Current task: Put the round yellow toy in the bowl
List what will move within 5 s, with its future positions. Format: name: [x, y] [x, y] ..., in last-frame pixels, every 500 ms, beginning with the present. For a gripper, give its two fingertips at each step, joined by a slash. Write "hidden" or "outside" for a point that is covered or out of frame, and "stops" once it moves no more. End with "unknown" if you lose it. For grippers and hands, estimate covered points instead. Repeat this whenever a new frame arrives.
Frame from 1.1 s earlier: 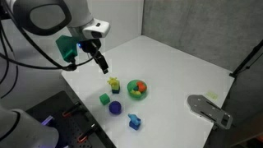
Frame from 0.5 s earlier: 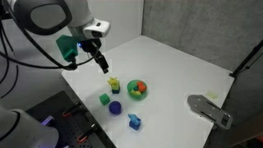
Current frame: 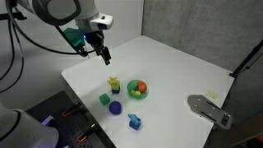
yellow gear-shaped toy: [113, 81] [113, 81] [113, 81] [113, 81] [112, 81] [111, 80] [113, 77] [119, 76] [129, 76] [131, 81] [132, 86]
gripper: [107, 65]/[100, 56] [110, 64]/[102, 57] [115, 73]/[108, 65] [116, 80]/[110, 73] [115, 84]/[110, 78] [114, 79]/[112, 77] [114, 76]/[114, 75] [121, 73]/[121, 73] [131, 74]/[131, 74] [135, 78]/[133, 73] [129, 74]/[124, 66]

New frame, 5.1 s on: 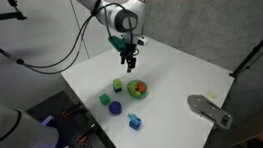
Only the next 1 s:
gripper: [128, 72]/[123, 65] [122, 70]/[114, 63] [110, 64]/[100, 57]

